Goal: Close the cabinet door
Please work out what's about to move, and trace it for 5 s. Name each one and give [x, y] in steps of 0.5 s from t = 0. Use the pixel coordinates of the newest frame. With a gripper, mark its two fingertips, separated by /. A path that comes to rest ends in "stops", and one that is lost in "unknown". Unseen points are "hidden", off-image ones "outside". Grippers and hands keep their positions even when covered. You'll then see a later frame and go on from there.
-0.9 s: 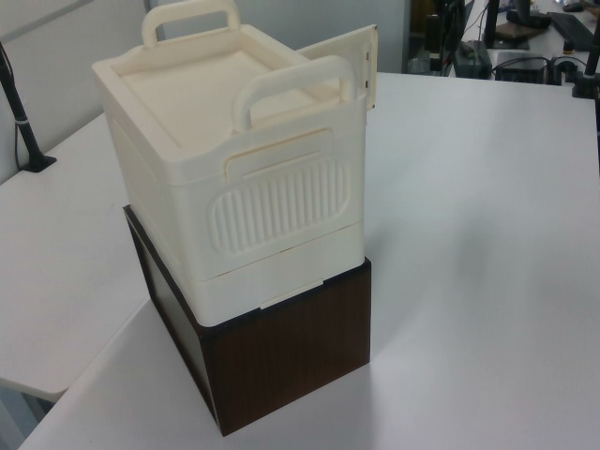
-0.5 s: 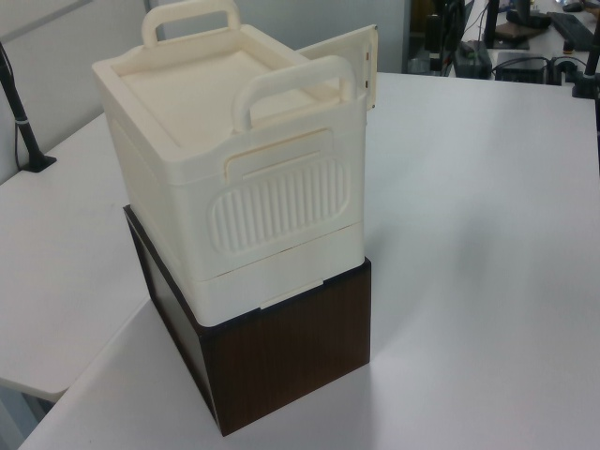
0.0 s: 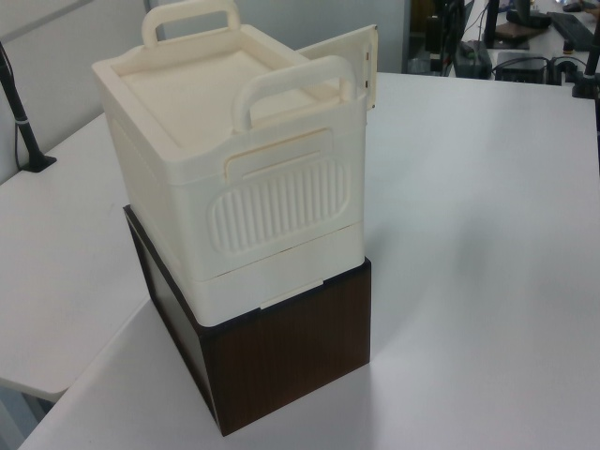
cream cabinet door: [328, 82] [328, 82] [328, 82] [328, 82] [329, 83] [334, 86] [346, 92] [354, 112] hidden hidden hidden
gripper: [450, 54]/[437, 71] [444, 67]/[442, 70] [425, 61]/[425, 61] [384, 12]/[384, 12] [361, 7]/[361, 7] [348, 39]/[348, 39] [347, 56]/[347, 56] [357, 70]/[357, 70] [361, 95]/[361, 95] [367, 89]/[367, 89] [403, 76]/[403, 76]

